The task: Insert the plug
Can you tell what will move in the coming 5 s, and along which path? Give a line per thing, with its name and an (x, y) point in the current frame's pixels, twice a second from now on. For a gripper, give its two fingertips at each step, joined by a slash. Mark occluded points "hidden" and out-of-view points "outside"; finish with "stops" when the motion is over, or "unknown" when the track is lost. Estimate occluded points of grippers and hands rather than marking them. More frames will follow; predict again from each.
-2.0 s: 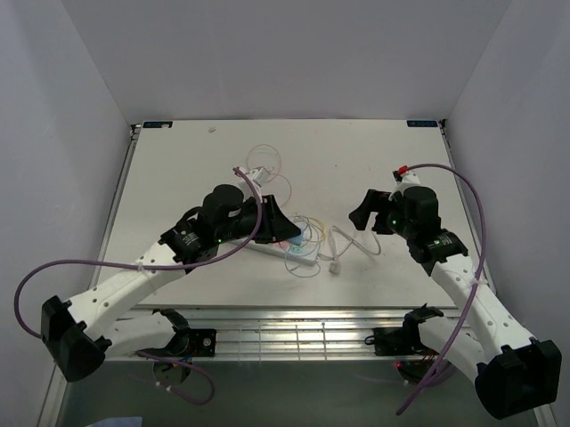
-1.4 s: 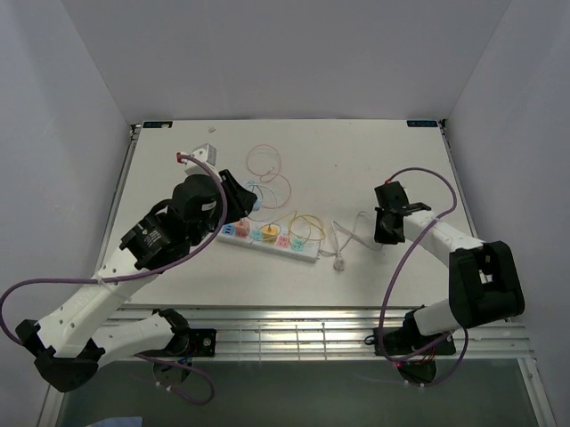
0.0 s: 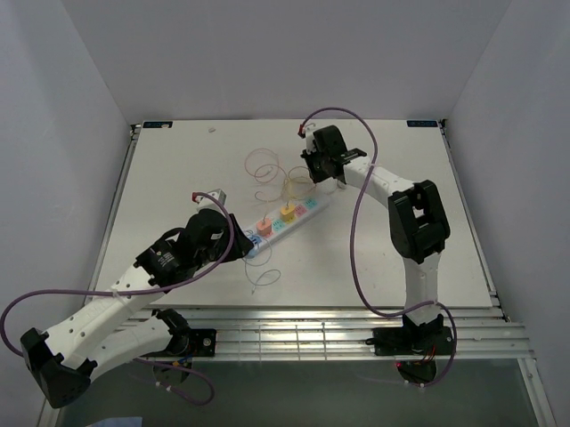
blue charger plug: (250, 240) (250, 240) (257, 238) (270, 231) (277, 236) (280, 239) (280, 241) (280, 241) (282, 239) (281, 238) (276, 251)
robot's left gripper: (242, 245)/(252, 243) (242, 244)/(251, 242) (252, 234)/(261, 232) (267, 223)/(274, 222) (277, 231)/(282, 230) (279, 233)/(284, 231) (279, 234)/(284, 232) (279, 235)/(284, 233) (281, 234)/(286, 232) (281, 231)/(285, 230) (268, 227)/(283, 221)
robot's right gripper: (311, 176)/(312, 176) (271, 128)/(275, 126) (283, 164)/(307, 155) (310, 245)/(320, 235) (293, 259)/(291, 245) (283, 254)/(282, 242) (279, 252)/(281, 240) (279, 265)/(280, 246) (277, 248)/(281, 234) (276, 238)/(278, 229) (277, 243)/(278, 241)

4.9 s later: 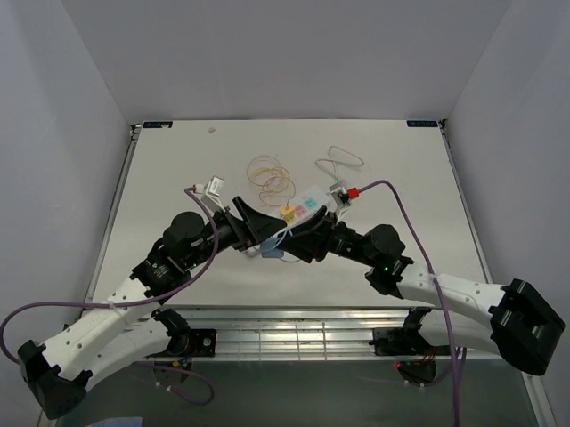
blue charger plug: (273, 248) (302, 272) (317, 265) (318, 264) (322, 264) (319, 260) (306, 253) (300, 250) stops
robot's left gripper: (271, 228)/(285, 222) (259, 226)/(279, 217) (286, 259)/(304, 264) (309, 251)/(324, 256) (324, 248)/(330, 250) (315, 249)/(315, 249) (292, 233)/(292, 233) (285, 235)/(285, 235) (281, 237)/(281, 237) (283, 236)/(283, 236) (286, 238)/(286, 238)
robot's right gripper: (276, 241)/(277, 234) (298, 256)/(299, 256) (311, 246)/(311, 246) (313, 238)/(313, 238) (314, 234)/(315, 235) (322, 233)/(343, 233) (314, 266)/(331, 244) (292, 259)/(312, 234) (296, 264)/(317, 240) (290, 273)/(307, 243) (285, 262)/(297, 244)

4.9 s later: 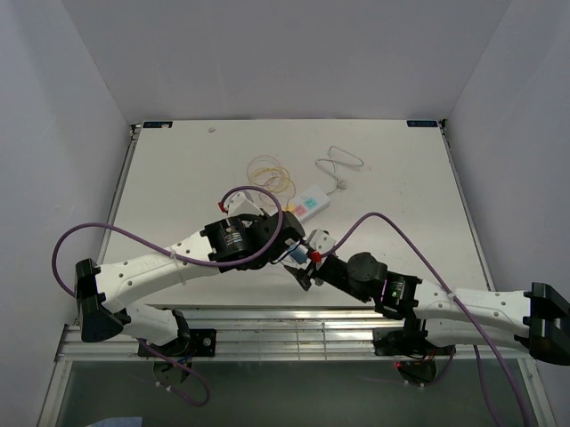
blue charger plug: (298, 254) (303, 247) (399, 181) (362, 217) (344, 238) (334, 246) (329, 245) (329, 250) (344, 242) (388, 210) (391, 162)
robot's left gripper: (286, 238)/(286, 238) (281, 244)/(300, 230) (269, 237)/(298, 228) (287, 225)/(313, 221) (321, 233)/(342, 233) (332, 227)/(336, 227) (332, 226)/(332, 226) (332, 229)/(332, 229) (336, 228)/(336, 228) (317, 218)/(343, 218) (278, 205)/(303, 199)
robot's right gripper: (284, 265)/(299, 242) (290, 254)/(297, 245) (402, 176)/(411, 178) (354, 222)/(358, 220) (336, 242)/(338, 240) (330, 246)/(331, 244) (326, 243)/(328, 241) (320, 246)/(322, 243) (317, 241)/(319, 237) (377, 198)/(381, 201) (379, 149)/(385, 152)

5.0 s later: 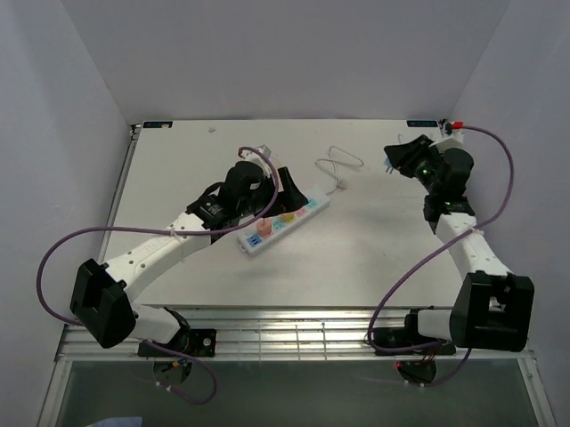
blue charger plug: (391, 162) (326, 178) (317, 189) (305, 208) (299, 224) (301, 231) (301, 234) (300, 238) (326, 190) (353, 141) (368, 111)
robot's left gripper: (280, 205)/(305, 200) (250, 221)/(274, 211) (261, 226)/(283, 220) (302, 227)/(319, 231) (314, 233)/(320, 236) (313, 241)/(318, 245) (304, 240)/(308, 245) (301, 249)/(305, 255) (296, 252)/(301, 260) (273, 242)/(293, 252) (255, 249)/(281, 246)
robot's right gripper: (386, 147)/(392, 150) (325, 166)/(333, 167) (312, 178)/(320, 180) (299, 198)/(304, 199) (291, 210)/(294, 210) (292, 221)/(294, 219) (300, 234)/(305, 228) (296, 235)/(300, 230) (293, 239)/(294, 231) (347, 153)/(353, 146) (361, 113)/(370, 108)

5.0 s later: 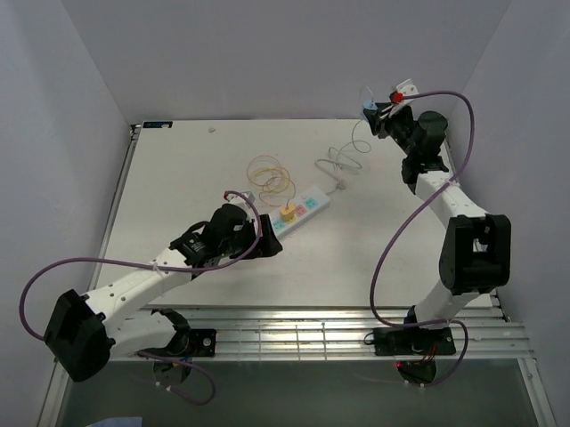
blue charger plug: (370, 109) (347, 142) (325, 175) (311, 194) (307, 195) (304, 194) (302, 192) (304, 188) (304, 184) (301, 184) (297, 190)
white power strip: (284, 222) (284, 222) (284, 222) (284, 221) (281, 218) (278, 216) (276, 212) (273, 202) (271, 198) stops
yellow charger plug: (287, 213) (287, 213) (287, 213) (286, 212) (284, 210) (282, 208) (280, 206) (277, 196) (275, 191) (273, 189) (269, 192)
pink charger plug: hidden hidden hidden (263, 226) (259, 223) (257, 220) (255, 217) (251, 205) (249, 198) (247, 194) (243, 194)
robot's left gripper: (255, 249)/(281, 247) (260, 268)/(284, 263) (259, 263)/(272, 257) (247, 257)/(258, 252) (246, 250)/(251, 248) (243, 249)/(247, 246) (237, 246)/(241, 244) (236, 245)/(240, 243) (236, 244)/(240, 242) (236, 235)/(241, 233) (232, 226)/(236, 224)
robot's right gripper: (364, 110)/(373, 105) (319, 162)/(324, 156) (310, 190)/(310, 182) (310, 196)/(309, 187) (305, 198)/(303, 190) (302, 198)/(300, 190) (301, 196)/(300, 188) (308, 192)/(306, 183) (309, 188)/(308, 180) (305, 187)/(305, 178) (298, 206)/(299, 199)

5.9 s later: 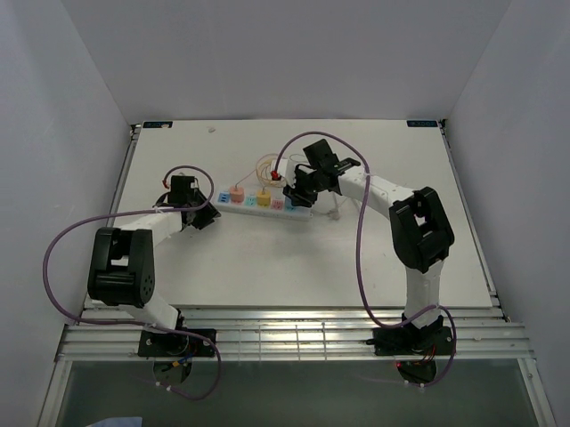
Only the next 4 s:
blue charger plug: (291, 201) (290, 198) (289, 194) (289, 192) stops
white power strip: (264, 204) (263, 200) (262, 197) (262, 195) (262, 194) stops
yellow charger plug: (264, 197) (263, 194) (263, 190) (263, 187) stops
pink charger plug: (237, 194) (237, 190) (237, 185) (237, 182) (237, 182) stops
robot's left gripper: (213, 219)/(219, 214) (207, 199)/(216, 190) (214, 189)/(220, 183) (214, 188)/(221, 182) (215, 188)/(221, 182) (209, 186)/(225, 173) (190, 158)/(211, 142) (183, 197)/(204, 179) (176, 205)/(198, 186)
robot's right gripper: (293, 205)/(295, 197) (291, 200)/(292, 192) (290, 199)/(292, 191) (288, 199)/(290, 191) (292, 199)/(294, 191) (289, 194)/(298, 174) (290, 182)/(304, 159) (299, 203)/(318, 186) (304, 197)/(327, 186)

